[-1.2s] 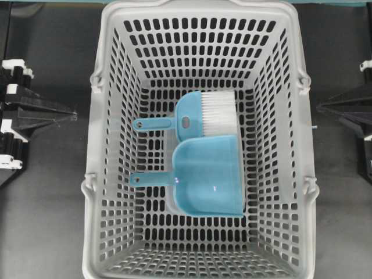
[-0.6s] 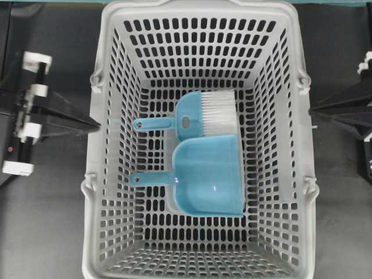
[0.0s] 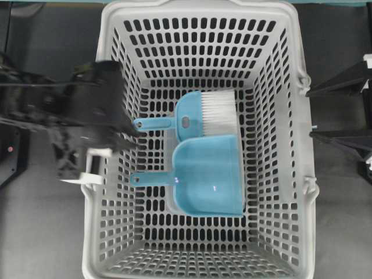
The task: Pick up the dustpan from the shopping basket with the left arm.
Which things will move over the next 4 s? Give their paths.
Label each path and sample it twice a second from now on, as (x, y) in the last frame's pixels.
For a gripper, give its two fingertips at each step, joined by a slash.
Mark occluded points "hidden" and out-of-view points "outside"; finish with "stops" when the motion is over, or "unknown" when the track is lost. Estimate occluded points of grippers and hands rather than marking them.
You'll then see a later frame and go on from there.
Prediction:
blue plastic dustpan: (199, 176) (199, 176) (199, 176) (199, 174) (203, 160) (207, 150) (207, 150) (205, 149) (202, 148)
robot's left gripper: (139, 134)/(137, 149) (168, 143)/(162, 188) (158, 157)/(155, 197) (159, 168)/(158, 184) (155, 146)/(154, 164) (164, 143)/(163, 162) (164, 140)/(162, 159) (161, 139)/(159, 158) (161, 139)/(159, 159)
robot's right gripper: (317, 145)/(315, 94) (318, 143)/(315, 93) (319, 144)/(316, 94) (318, 145)/(315, 96) (324, 142)/(322, 93) stops

